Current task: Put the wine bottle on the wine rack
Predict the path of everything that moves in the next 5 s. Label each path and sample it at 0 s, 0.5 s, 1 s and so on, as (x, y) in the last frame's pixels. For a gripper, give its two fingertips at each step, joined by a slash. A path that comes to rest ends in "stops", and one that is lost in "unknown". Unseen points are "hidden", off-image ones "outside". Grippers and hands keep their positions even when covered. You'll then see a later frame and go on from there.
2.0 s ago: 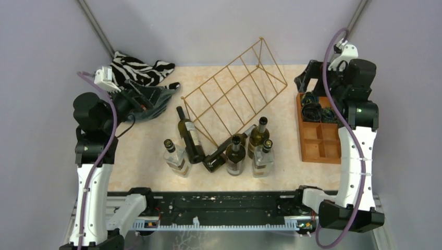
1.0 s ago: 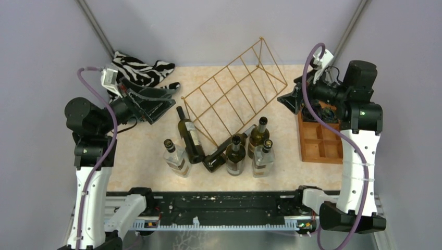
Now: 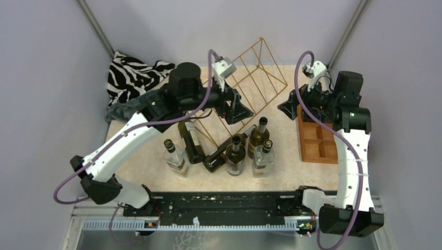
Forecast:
olive green wine bottle: (259, 140) (259, 140) (259, 140) (259, 140) (267, 130) (265, 117) (269, 115) (274, 113) (277, 114) stops
robot's left gripper: (242, 97)/(253, 113) (252, 108)/(264, 125) (258, 114)/(268, 128) (264, 119)/(268, 126) (269, 106)/(274, 111) (262, 87)/(268, 90) (265, 84)/(270, 87) (265, 80)/(271, 82) (268, 80)/(273, 81) (269, 79)/(274, 80) (266, 79)/(277, 81)
robot's right gripper: (279, 106)/(295, 93) (280, 108)/(296, 98) (280, 107)/(296, 97) (280, 107)/(296, 98) (282, 107)/(298, 97) (286, 101)/(303, 90) (274, 112)/(285, 97) (269, 116)/(280, 102) (264, 112)/(274, 98) (264, 110)/(273, 98) (264, 113)/(273, 102)

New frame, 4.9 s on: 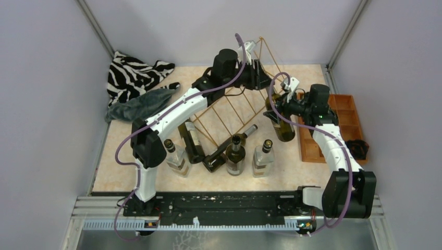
olive green wine bottle: (280, 117) (281, 114) (285, 98) (289, 76) (286, 68) (280, 68) (278, 66) stops
robot's left gripper: (268, 81)/(274, 82) (263, 72)/(276, 75) (242, 69)/(256, 78) (215, 82)/(231, 94) (210, 88)/(226, 100) (209, 89)/(226, 100) stops
robot's right gripper: (264, 112)/(273, 101) (265, 113)/(274, 102) (273, 97)/(283, 88) (278, 71)/(289, 63) (275, 66)/(286, 59) (268, 68)/(278, 60) (267, 66)/(277, 58) (267, 67)/(277, 59) (266, 67)/(276, 59) (262, 68)/(273, 60) (262, 71)/(274, 63)

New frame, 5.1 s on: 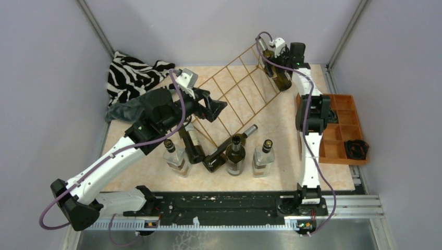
clear square glass bottle: (262, 161) (262, 161) (262, 161) (262, 161) (262, 161) (262, 161) (262, 161) (262, 161) (262, 161) (265, 156) (270, 145)
robot's left gripper: (210, 92)/(226, 102) (211, 93)/(226, 104) (213, 97)/(226, 110) (210, 106)/(217, 119) (245, 122)/(251, 140) (270, 122)/(281, 143) (266, 131)/(275, 149) (267, 138)/(274, 151) (267, 141)/(272, 152) (270, 141)/(273, 147) (272, 125)/(276, 131)
robot's right gripper: (262, 71)/(274, 62) (263, 63)/(276, 53) (271, 65)/(285, 54) (268, 103)/(281, 89) (274, 115)/(289, 103) (277, 113)/(293, 103) (278, 113)/(294, 103) (278, 113)/(294, 103) (278, 113)/(294, 103) (278, 113)/(294, 103) (282, 109)/(299, 100)

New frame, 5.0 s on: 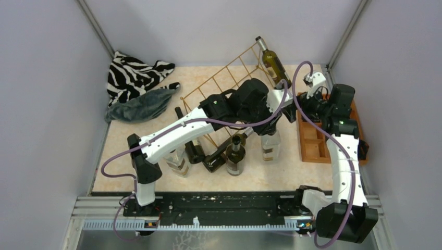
clear square glass bottle: (270, 144) (269, 132) (271, 135) (270, 135) (268, 135) (267, 135) (267, 135) (267, 136) (269, 132) (274, 123) (281, 99)
robot's left gripper: (272, 124)/(275, 130) (267, 106)/(271, 110) (270, 107)/(273, 111) (272, 108)/(274, 113) (270, 109)/(271, 113) (269, 109)/(270, 114) (267, 111)/(268, 116) (267, 110)/(268, 115) (262, 95)/(270, 111) (244, 73)/(256, 94) (220, 86)/(233, 107)
robot's right gripper: (282, 109)/(300, 99) (281, 109)/(298, 99) (275, 123)/(287, 109) (271, 133)/(279, 116) (267, 133)/(275, 116) (264, 137)/(271, 119) (262, 140)/(266, 122) (261, 136)/(264, 124) (261, 136)/(265, 123) (268, 123)/(275, 113) (274, 97)/(283, 89)

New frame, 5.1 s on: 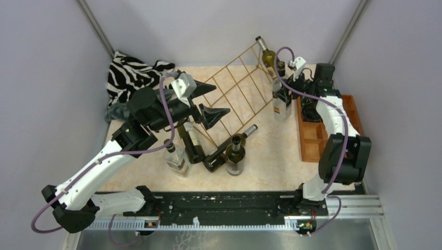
clear square glass bottle: (282, 95) (277, 82) (275, 81) (269, 81) (267, 80) (266, 79) stops
robot's left gripper: (216, 88)/(230, 109) (205, 94)/(219, 113) (205, 99)/(219, 116) (206, 100)/(220, 117) (208, 101)/(222, 117) (210, 101)/(224, 117) (210, 101)/(225, 116) (211, 101)/(225, 116) (211, 102)/(225, 117) (211, 102)/(225, 118) (214, 106)/(225, 120)
robot's right gripper: (274, 93)/(283, 85) (269, 79)/(278, 72) (267, 80)/(276, 73) (261, 78)/(269, 71) (257, 77)/(265, 69) (253, 76)/(261, 68) (252, 76)/(260, 68) (251, 76)/(260, 67) (250, 75)/(261, 65) (252, 67)/(264, 56) (255, 82)/(267, 68)

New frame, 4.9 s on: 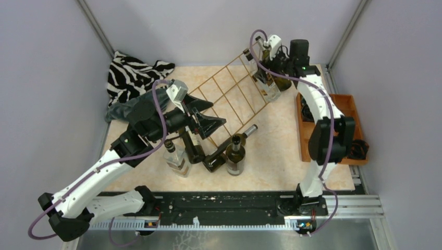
dark wine bottle with white label: (235, 157) (235, 157) (235, 157) (235, 157) (235, 157) (235, 157) (237, 156) (244, 154) (246, 152) (243, 150) (246, 147)
robot's left gripper: (213, 104)/(225, 120) (215, 109)/(224, 125) (233, 121)/(245, 137) (231, 125)/(250, 141) (233, 132)/(248, 145) (235, 138)/(244, 146) (240, 140)/(246, 146) (247, 131)/(253, 136) (245, 129)/(250, 134) (240, 122)/(245, 127) (243, 118)/(248, 122)
robot's right gripper: (254, 75)/(266, 63) (258, 102)/(269, 86) (260, 131)/(269, 115) (261, 138)/(269, 124) (262, 138)/(270, 123) (262, 138)/(271, 124) (262, 138)/(271, 124) (262, 138)/(271, 124) (263, 138)/(272, 124) (263, 139)/(271, 124) (256, 148)/(259, 130)

